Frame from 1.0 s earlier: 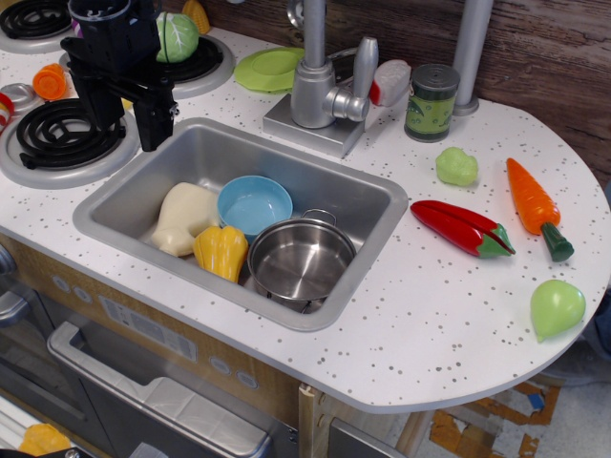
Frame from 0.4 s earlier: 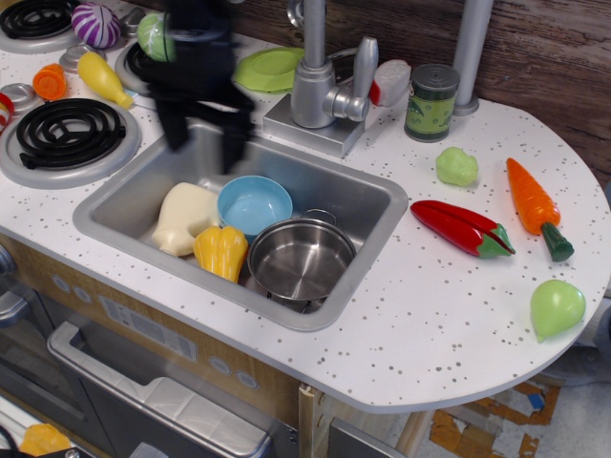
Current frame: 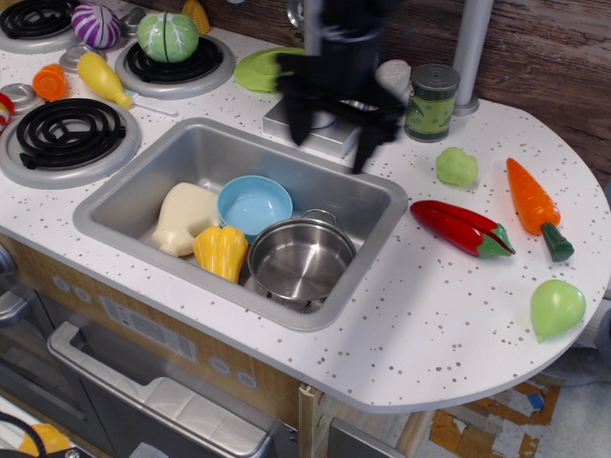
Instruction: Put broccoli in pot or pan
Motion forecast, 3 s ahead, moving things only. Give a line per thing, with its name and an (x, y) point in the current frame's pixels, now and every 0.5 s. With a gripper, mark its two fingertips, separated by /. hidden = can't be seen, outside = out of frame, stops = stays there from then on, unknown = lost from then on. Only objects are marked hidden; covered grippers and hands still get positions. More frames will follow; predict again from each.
small green toy broccoli: (457, 167) (457, 167) (457, 167) (456, 166) (455, 164) (382, 167) (308, 171)
black robot gripper: (299, 143)/(358, 172) (375, 135)/(432, 157) (425, 142)/(479, 160) (428, 153)/(478, 170) (431, 164)/(476, 180) (358, 165)/(402, 185) (284, 166)/(328, 189)

